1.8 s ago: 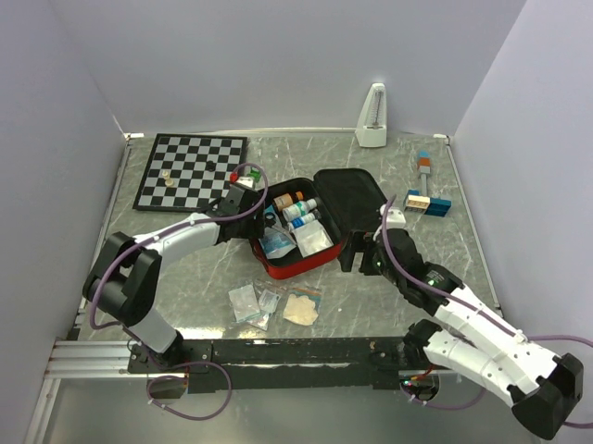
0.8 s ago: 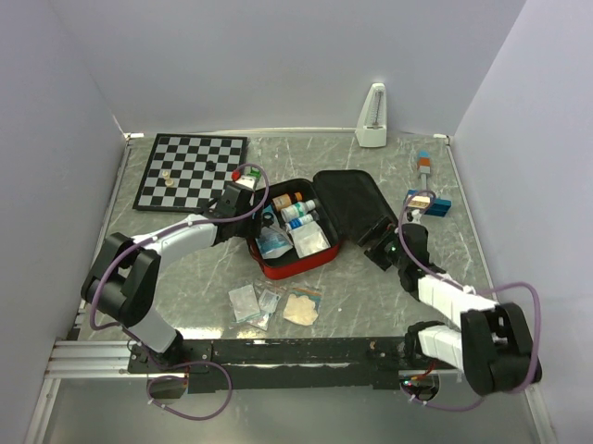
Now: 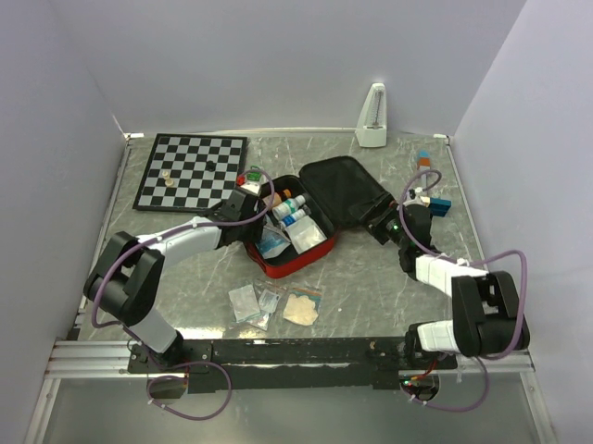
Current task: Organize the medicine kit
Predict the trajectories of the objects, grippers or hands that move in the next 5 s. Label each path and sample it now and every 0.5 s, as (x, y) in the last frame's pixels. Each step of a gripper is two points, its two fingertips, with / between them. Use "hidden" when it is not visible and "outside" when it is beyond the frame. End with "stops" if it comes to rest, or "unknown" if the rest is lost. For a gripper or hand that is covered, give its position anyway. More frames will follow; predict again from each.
red medicine case with black lid: (316, 216) (313, 216) (311, 216) (311, 215) (311, 215) (314, 209) (316, 203) (324, 208) (331, 216) (328, 214) (325, 212)
robot's left gripper: (235, 231)/(256, 235) (235, 232)/(256, 237) (235, 232)/(256, 236) (236, 232)/(256, 236) (236, 232)/(256, 237) (237, 233)/(256, 237) (238, 234)/(257, 239) (244, 237)/(263, 242) (248, 227)/(263, 231) (248, 209)/(259, 211) (250, 204)/(258, 206)
robot's right gripper: (350, 207)/(362, 222) (346, 197)/(358, 210) (340, 213)/(351, 227) (339, 215)/(345, 232) (341, 203)/(345, 219) (342, 187)/(347, 203) (349, 184)/(352, 187) (360, 196)/(361, 196) (369, 213)/(370, 213) (362, 212)/(364, 212) (361, 211)/(362, 212)

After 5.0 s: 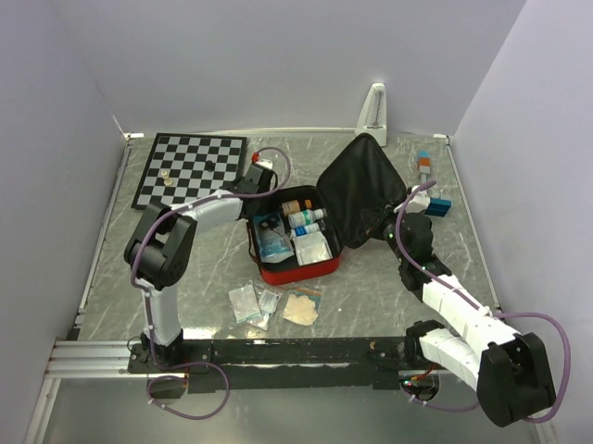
red medicine case with black lid: (326, 213) (319, 207) (314, 203) (315, 203) (314, 203) (314, 203) (314, 202) (313, 200) (313, 199) (313, 202) (311, 205)
robot's left gripper: (249, 206)/(257, 208) (254, 195)/(262, 197) (244, 190)/(259, 192) (235, 181)/(255, 182) (237, 181)/(259, 182) (250, 208)/(271, 210) (255, 223)/(275, 226) (257, 231)/(277, 234) (257, 235)/(276, 238) stops
robot's right gripper: (361, 212)/(362, 212) (357, 207)/(358, 208) (346, 206)/(347, 206) (340, 216)/(347, 218) (332, 219)/(354, 225) (338, 208)/(361, 215) (355, 188)/(377, 198) (354, 173)/(369, 180) (361, 171)/(379, 180) (372, 177)/(374, 178) (373, 192)/(374, 193)

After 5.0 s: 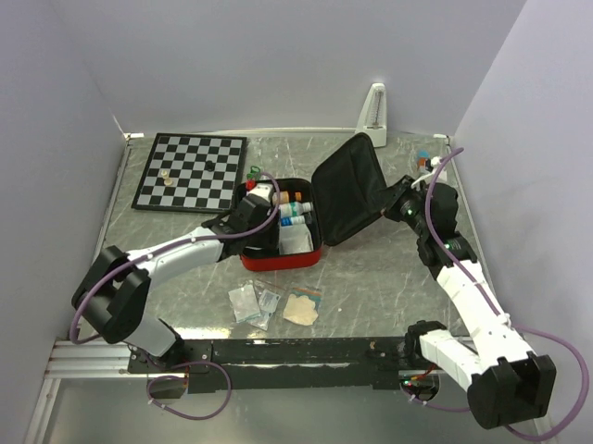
red medicine case with black lid: (311, 205) (306, 208) (301, 210) stops
clear bag of white gauze: (245, 302) (245, 302) (245, 302) (245, 302) (245, 302) (245, 302) (245, 302) (246, 301) (249, 299) (249, 299) (254, 270)
robot's left gripper: (257, 236)/(277, 238) (300, 180)/(323, 178) (321, 182)/(347, 180) (312, 182)/(337, 180) (297, 175)/(324, 172) (252, 224)/(277, 221) (230, 288)/(251, 277) (223, 311)/(239, 297) (236, 307)/(241, 302) (237, 306)/(237, 306) (241, 269)/(241, 269)
robot's right gripper: (372, 193)/(374, 194) (368, 198)/(370, 199) (356, 191)/(359, 192) (356, 192)/(359, 192) (357, 194)/(359, 194) (357, 196)/(359, 196) stops

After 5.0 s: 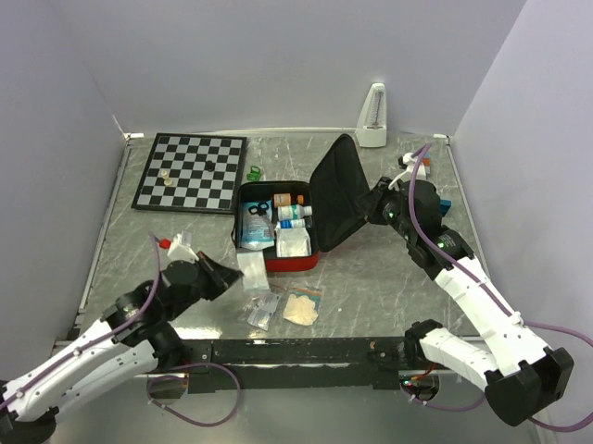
clear bag of white gauze: (253, 272) (287, 203) (324, 162) (328, 170) (332, 172) (334, 169) (335, 168) (332, 171) (331, 174) (336, 182) (334, 183)
robot's left gripper: (240, 273)/(240, 273) (278, 191)/(278, 191) (318, 155)/(318, 155) (329, 159)/(329, 159) (315, 176)/(315, 176) (325, 163)/(325, 163) (331, 163)/(331, 163) (321, 167)/(321, 167) (334, 164)/(334, 164) (348, 177)/(348, 177) (311, 171)/(342, 163)

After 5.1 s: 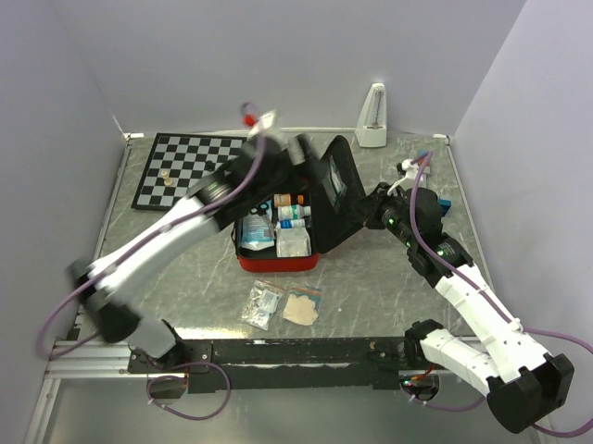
clear bag of small wipe packets: (263, 304) (263, 304) (263, 304) (263, 304) (263, 304) hidden hidden hidden (274, 210) (317, 177) (337, 165)
robot's left gripper: (296, 177)/(328, 169) (242, 298)/(274, 297) (234, 306)/(261, 302) (259, 301)/(283, 302) (261, 304)/(278, 307) (261, 305)/(285, 310) (272, 306)/(279, 307) (268, 308)/(268, 308) (274, 236)/(274, 236) (331, 162)/(331, 162) (340, 165)/(340, 165)

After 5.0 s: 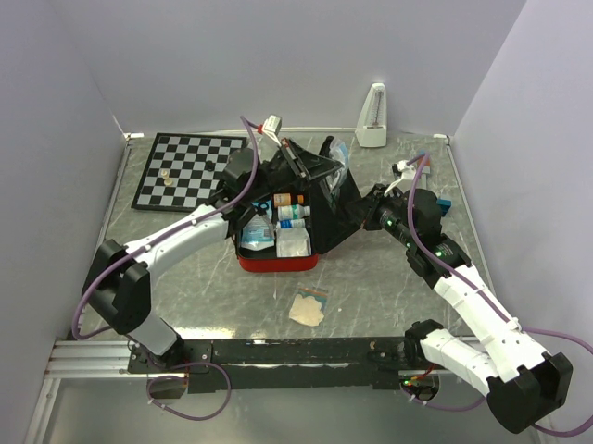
clear bag of small wipe packets: (337, 166) (334, 171) (330, 176) (329, 180) (328, 183) stops
robot's left gripper: (340, 165)/(340, 165) (339, 168)/(339, 168) (332, 175)/(332, 175) (312, 190)/(334, 174) (322, 156)/(322, 156) (330, 169)/(330, 169) (290, 170)/(302, 166) (270, 295)/(299, 297) (283, 299)/(307, 303) (297, 297)/(312, 300) (294, 298)/(313, 303)

